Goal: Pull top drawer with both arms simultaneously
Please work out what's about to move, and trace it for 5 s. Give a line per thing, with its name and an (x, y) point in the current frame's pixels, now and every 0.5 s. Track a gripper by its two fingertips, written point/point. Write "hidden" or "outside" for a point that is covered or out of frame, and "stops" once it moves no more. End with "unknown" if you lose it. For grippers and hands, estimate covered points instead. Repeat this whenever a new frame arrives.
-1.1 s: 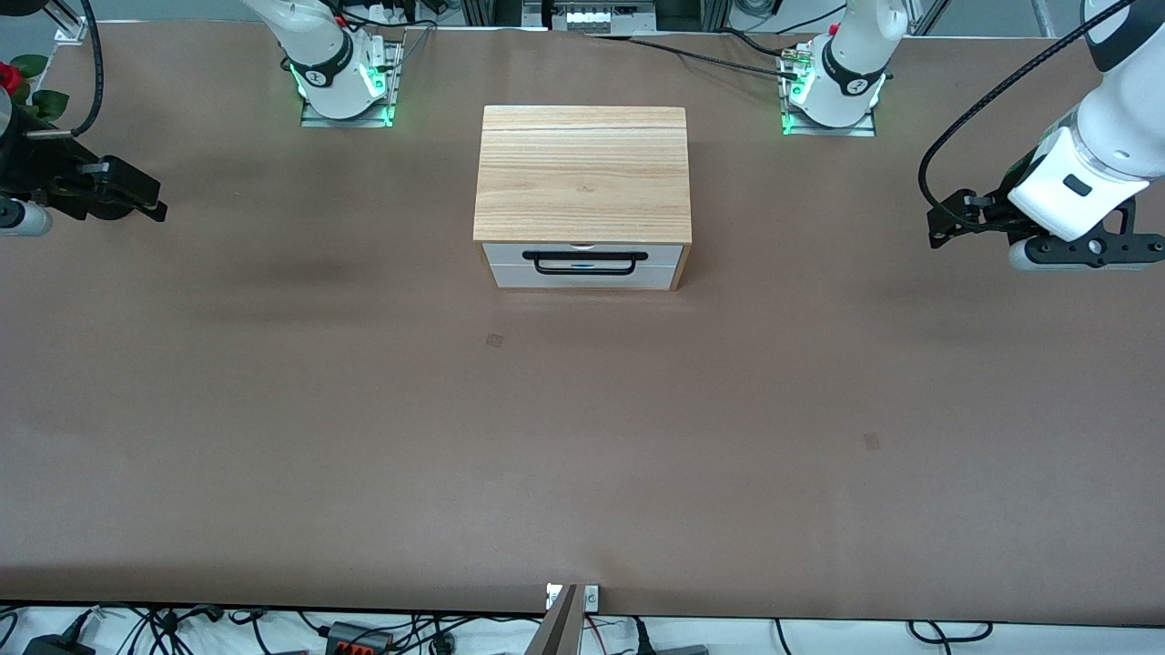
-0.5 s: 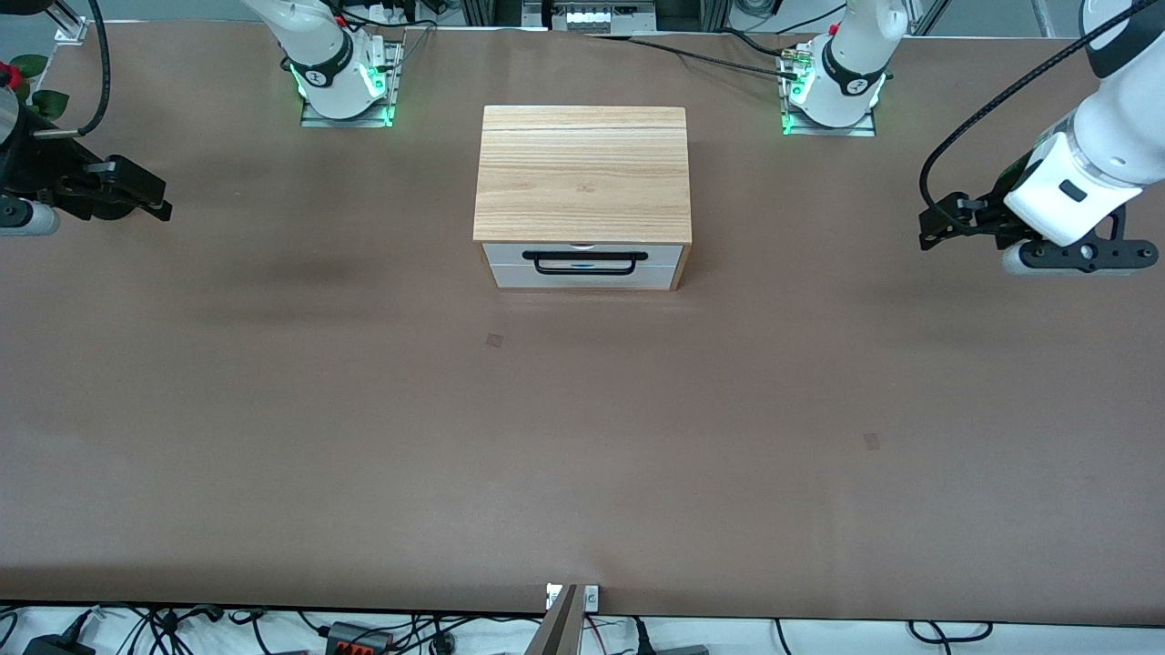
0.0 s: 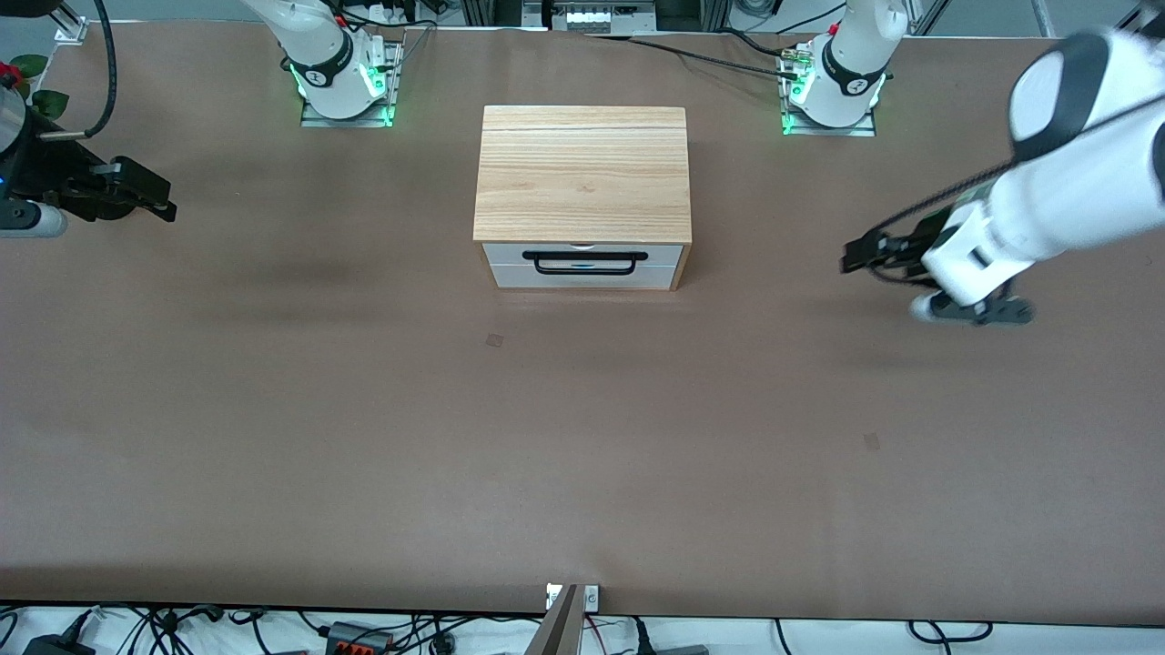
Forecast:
wooden drawer with white front and black handle: (582, 193) (582, 193) (582, 193) (582, 193) (582, 193) (582, 193) (582, 193) (582, 195) (582, 206) (582, 223) (583, 241)
robot's left gripper: (847, 265)/(905, 270) (771, 291)/(816, 300) (719, 302)/(744, 314) (668, 301)/(683, 317) (648, 279)/(654, 301) (639, 255)/(637, 276) (617, 257)/(615, 267) (616, 262)/(615, 266) (616, 266)/(615, 270) (616, 288)/(615, 292) (619, 319)/(618, 322)
robot's right gripper: (97, 215)/(170, 215) (208, 223)/(260, 216) (363, 257)/(391, 248) (483, 270)/(502, 252) (536, 293)/(539, 275) (545, 271)/(544, 253) (548, 265)/(547, 256) (548, 265)/(548, 261) (548, 267)/(547, 262) (547, 289)/(547, 284) (549, 321)/(549, 317)

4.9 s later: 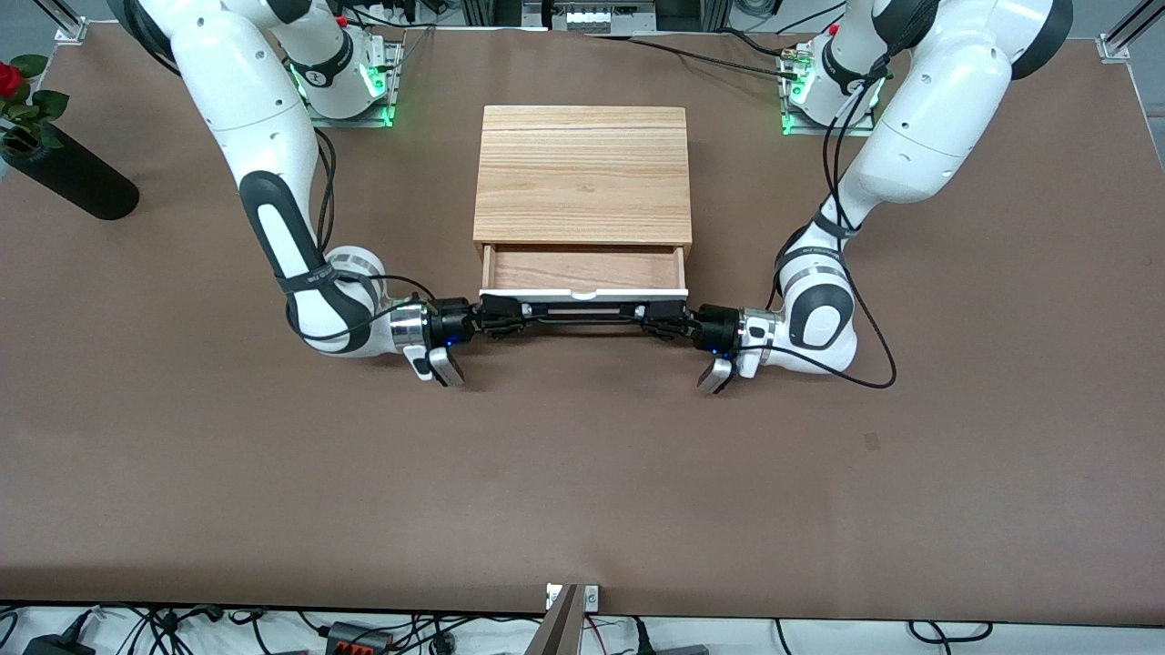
robot's left gripper: (618, 313)/(617, 316) (620, 329)/(619, 332) (634, 340)/(631, 350) (642, 347)/(639, 360) (677, 371)/(676, 386) (719, 363)/(728, 382) (791, 339)/(823, 368) (854, 310)/(901, 341) (928, 267)/(989, 294) (972, 267)/(1045, 276) (956, 237)/(1026, 244)
robot's right gripper: (549, 315)/(548, 311) (550, 331)/(549, 327) (547, 339)/(546, 329) (536, 348)/(532, 331) (522, 362)/(516, 346) (428, 360)/(441, 341) (310, 331)/(349, 314) (192, 269)/(257, 268) (77, 242)/(148, 253) (70, 214)/(137, 223) (88, 201)/(154, 209)

